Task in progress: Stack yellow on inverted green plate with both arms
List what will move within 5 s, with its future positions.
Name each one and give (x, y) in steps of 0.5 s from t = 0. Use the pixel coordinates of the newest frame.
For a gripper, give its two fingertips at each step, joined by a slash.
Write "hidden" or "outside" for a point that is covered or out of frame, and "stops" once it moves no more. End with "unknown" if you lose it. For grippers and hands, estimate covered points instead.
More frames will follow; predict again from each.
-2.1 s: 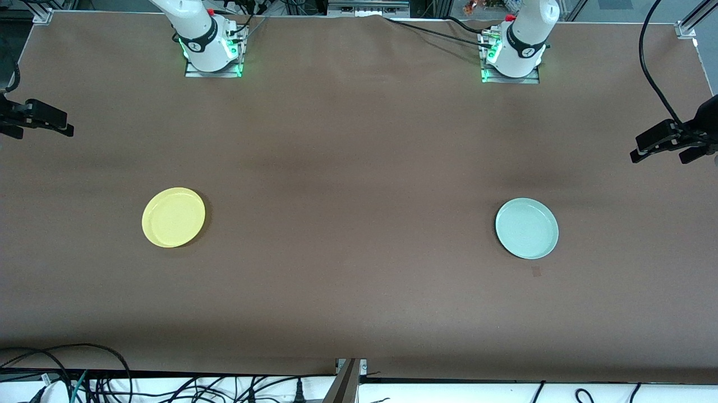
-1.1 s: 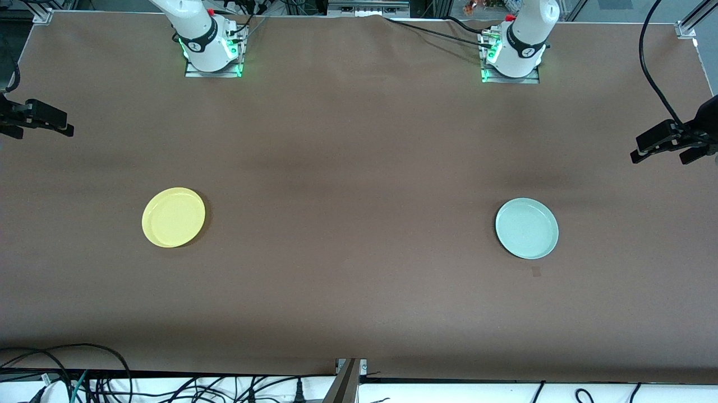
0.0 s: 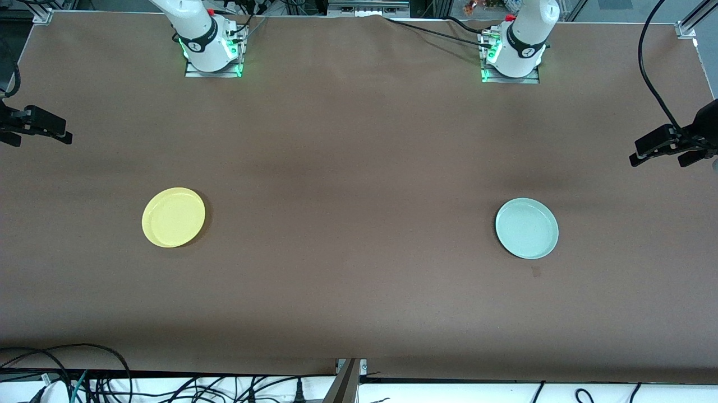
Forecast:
robot's left gripper: (632, 162)/(678, 162) (631, 162)/(676, 162) (628, 164)/(673, 164) (627, 165)/(672, 165) (616, 175)/(660, 176) (586, 203)/(624, 203) (558, 224)/(592, 224) (552, 230)/(581, 228) (545, 226)/(573, 224) (544, 217)/(561, 216) (550, 214)/(551, 214)

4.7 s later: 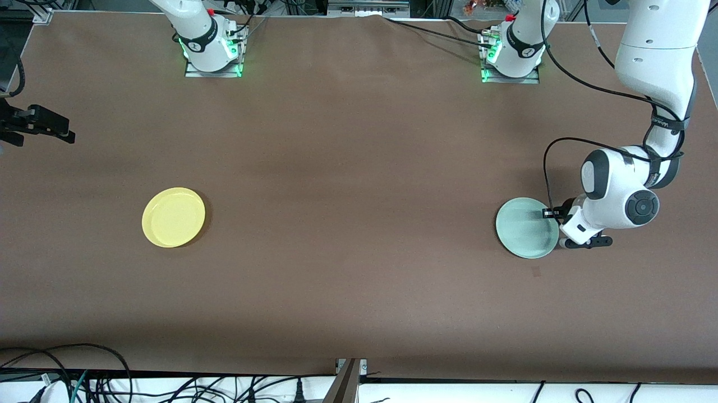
pale green plate: (527, 228) (512, 225) (496, 222) (481, 219) (465, 217) (440, 212) (420, 207) (411, 203) (406, 199) (396, 195) (388, 194)
robot's left gripper: (546, 214)/(553, 214) (551, 216)/(551, 216) (541, 221)/(542, 221) (519, 216)/(520, 216) (499, 209)/(500, 209) (459, 198)/(460, 198) (430, 193)/(430, 192) (416, 188)/(417, 188) (409, 181)/(409, 181) (392, 169)/(394, 168) (366, 169)/(380, 164)
robot's right gripper: (24, 141)/(71, 139) (24, 141)/(71, 139) (22, 141)/(70, 139) (22, 142)/(68, 140) (26, 148)/(72, 147) (46, 174)/(86, 175) (70, 194)/(103, 196) (102, 208)/(130, 209) (117, 213)/(144, 215) (128, 211)/(155, 214) (141, 212)/(153, 213)

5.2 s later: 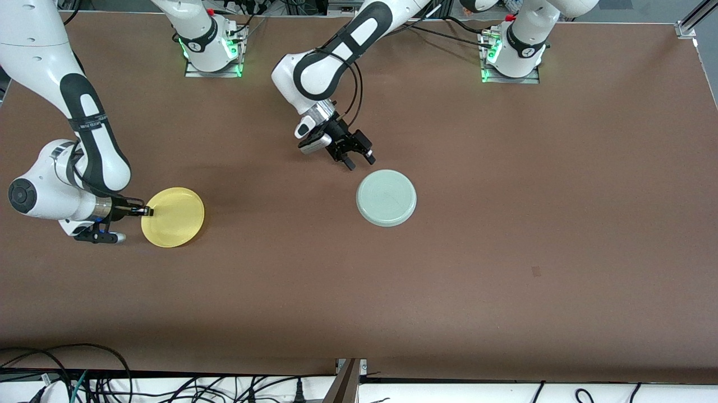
yellow plate: (173, 217) (177, 215) (191, 214) (243, 210) (295, 206) (347, 200) (379, 195) (383, 195) (389, 191) stops
robot's left gripper: (354, 168)/(373, 163) (344, 187)/(370, 186) (378, 215)/(413, 216) (432, 229)/(471, 222) (550, 221)/(593, 217) (618, 209)/(662, 209) (617, 170)/(659, 171) (633, 174)/(678, 176) (628, 178)/(673, 181) (623, 177)/(669, 180) (620, 176)/(666, 180)
robot's right gripper: (145, 212)/(150, 213) (148, 211)/(148, 211) (158, 214)/(159, 214) (208, 212)/(209, 212) (259, 208)/(260, 208) (323, 203)/(324, 203) (350, 193)/(351, 193) (353, 195)/(354, 195) (360, 190)/(361, 190) stops

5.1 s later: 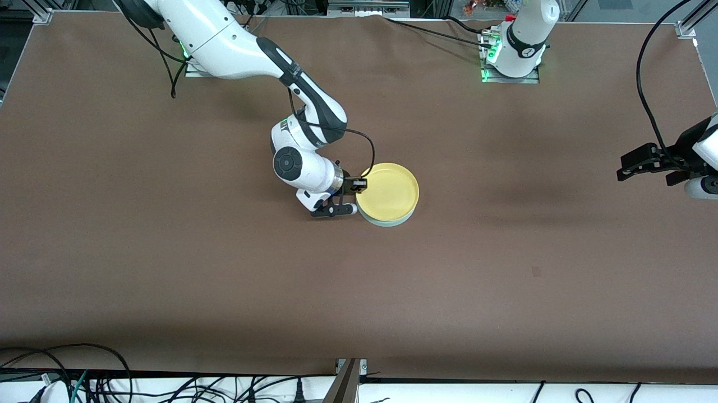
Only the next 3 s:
robot's right gripper: (358, 192)/(358, 192) (349, 194)/(364, 193) (300, 208)/(331, 206) (201, 212)/(237, 211) (128, 194)/(167, 194) (63, 156)/(110, 156) (28, 124)/(77, 126)

